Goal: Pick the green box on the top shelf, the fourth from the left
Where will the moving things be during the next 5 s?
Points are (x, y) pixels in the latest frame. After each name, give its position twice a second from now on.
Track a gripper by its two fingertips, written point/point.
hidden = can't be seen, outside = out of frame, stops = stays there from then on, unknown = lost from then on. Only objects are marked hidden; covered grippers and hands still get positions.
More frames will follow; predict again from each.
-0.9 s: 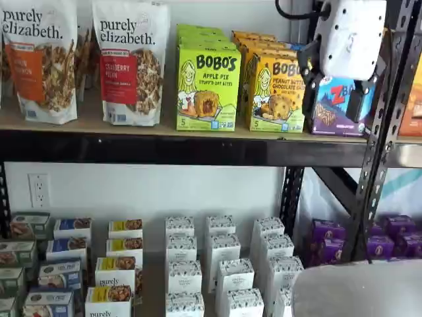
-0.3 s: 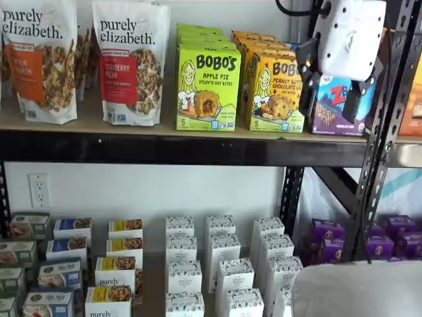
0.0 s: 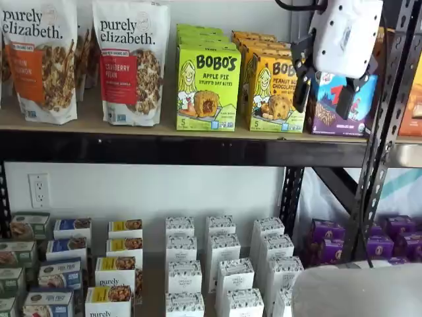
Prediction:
white gripper with black fingers: (299, 110)/(342, 118) (289, 106)/(331, 112) (277, 102)/(320, 107) (264, 94)/(307, 99) (250, 87)/(293, 92) (235, 81)/(278, 88) (220, 79)/(262, 85) (214, 78)/(257, 84) (211, 77)/(253, 82) stops

